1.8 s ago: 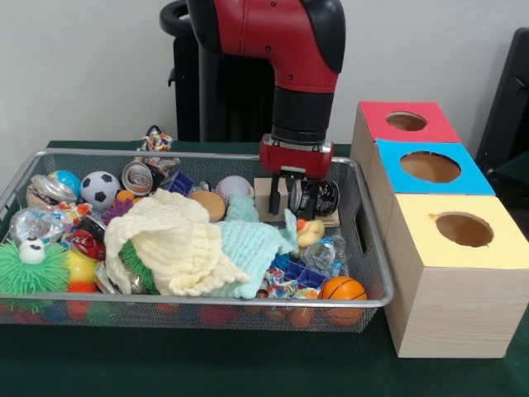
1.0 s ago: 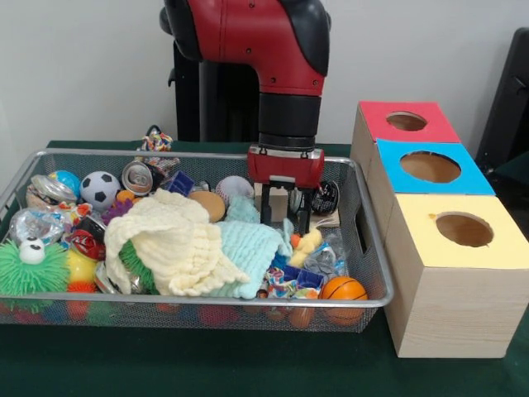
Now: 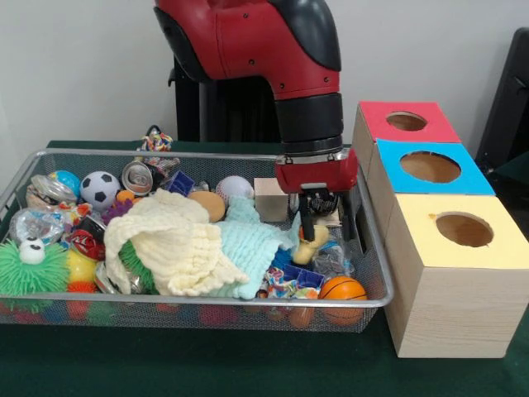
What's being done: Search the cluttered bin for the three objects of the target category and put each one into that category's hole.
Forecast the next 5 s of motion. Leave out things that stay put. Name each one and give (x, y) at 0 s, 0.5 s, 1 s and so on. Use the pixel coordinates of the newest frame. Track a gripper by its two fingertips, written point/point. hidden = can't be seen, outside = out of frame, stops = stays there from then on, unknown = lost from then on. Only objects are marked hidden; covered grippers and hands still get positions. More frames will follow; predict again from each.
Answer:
gripper: (337, 237)/(308, 238) (381, 243)/(350, 245) (378, 240)/(348, 241) (371, 225)/(341, 226) (361, 215)/(332, 214) (344, 214)/(316, 211) (318, 216)/(292, 212) (316, 216)/(291, 211) (311, 216)/(286, 212) (311, 220)/(286, 216) (325, 225)/(299, 222)

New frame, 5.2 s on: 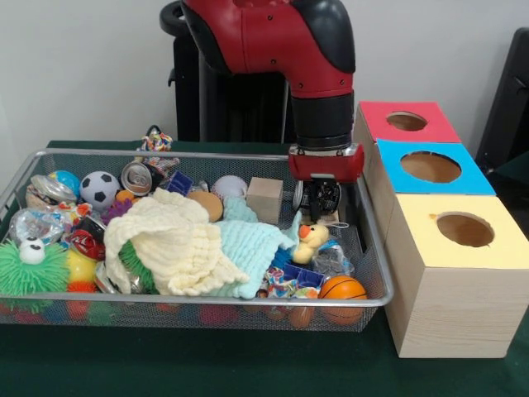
gripper: (341, 222)/(315, 221) (354, 224)/(326, 223) (369, 224)/(339, 225) (363, 225)/(333, 225) (361, 225)/(331, 224) (344, 222)/(316, 220) (318, 218)/(292, 213) (314, 218)/(289, 214) (316, 226)/(290, 223) (334, 232)/(306, 231) (352, 230)/(324, 230)

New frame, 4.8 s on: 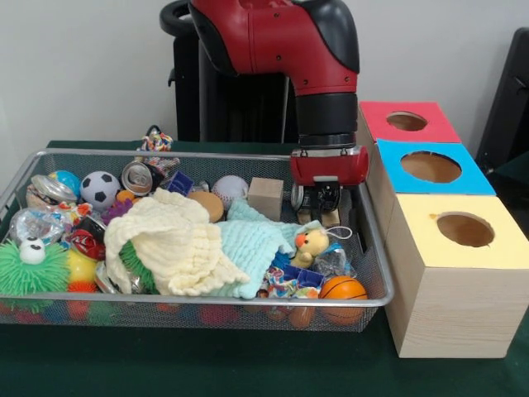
gripper: (346, 230)/(318, 230) (341, 230)/(338, 230) (343, 230)/(343, 230) (347, 233)/(319, 233) (347, 227)/(319, 226) (337, 221)/(308, 220) (319, 218)/(289, 215) (313, 220)/(283, 217) (306, 226)/(289, 224) (297, 227)/(297, 227) (309, 232)/(280, 229)

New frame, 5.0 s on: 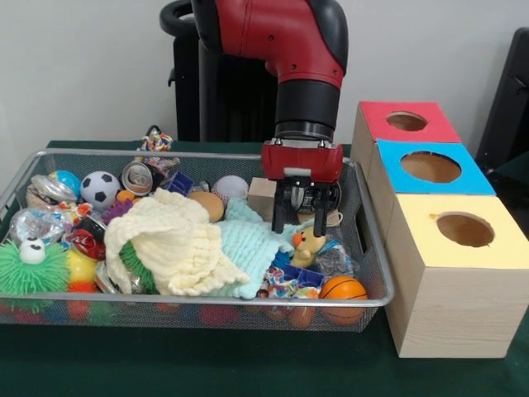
yellow plush duck: (307, 246) (307, 246) (307, 246) (307, 246) (301, 235) (282, 222) stops
gripper: (309, 232)/(280, 229) (318, 237)/(287, 234) (347, 240)/(316, 239) (357, 241)/(327, 241) (349, 239)/(321, 237) (322, 227)/(295, 222) (298, 202)/(272, 194) (256, 178)/(231, 166) (233, 179)/(208, 166) (237, 199)/(213, 189) (278, 198)/(253, 189)

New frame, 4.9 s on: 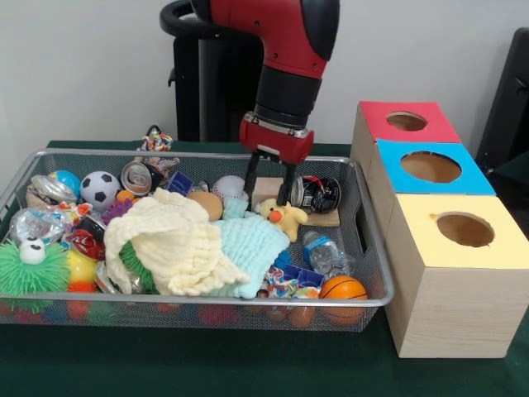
yellow plush duck: (282, 218) (282, 218) (282, 218) (280, 220) (278, 222) (276, 224) (276, 224) (276, 225) (276, 225) (277, 224) (293, 200)
gripper: (271, 200)/(246, 192) (299, 194)/(273, 185) (295, 199)/(269, 191) (290, 205)/(266, 197) (287, 210)/(263, 201) (281, 216)/(257, 207) (281, 216)/(257, 208) (278, 216)/(261, 210) (270, 213)/(270, 213) (271, 212)/(271, 212) (290, 181)/(290, 181)

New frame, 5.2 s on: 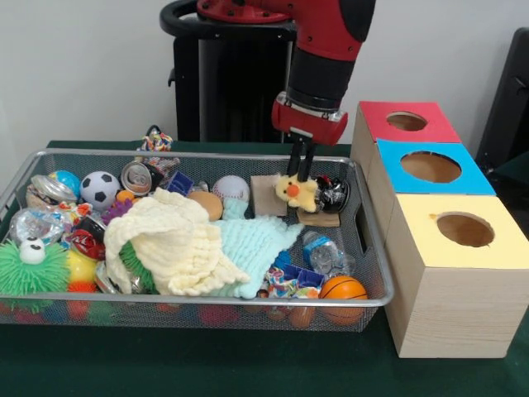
yellow plush duck: (298, 193) (296, 175) (293, 170) (304, 150) (330, 105) (354, 65) (371, 64) (379, 77) (388, 84) (395, 88) (399, 96)
gripper: (292, 173)/(292, 173) (290, 157)/(290, 157) (285, 151)/(285, 151) (300, 130)/(300, 130) (325, 78)/(325, 78) (351, 39)/(351, 39) (365, 47)/(365, 47) (371, 59)/(371, 59) (380, 66)/(380, 66) (389, 69)/(389, 69) (390, 79)/(390, 79)

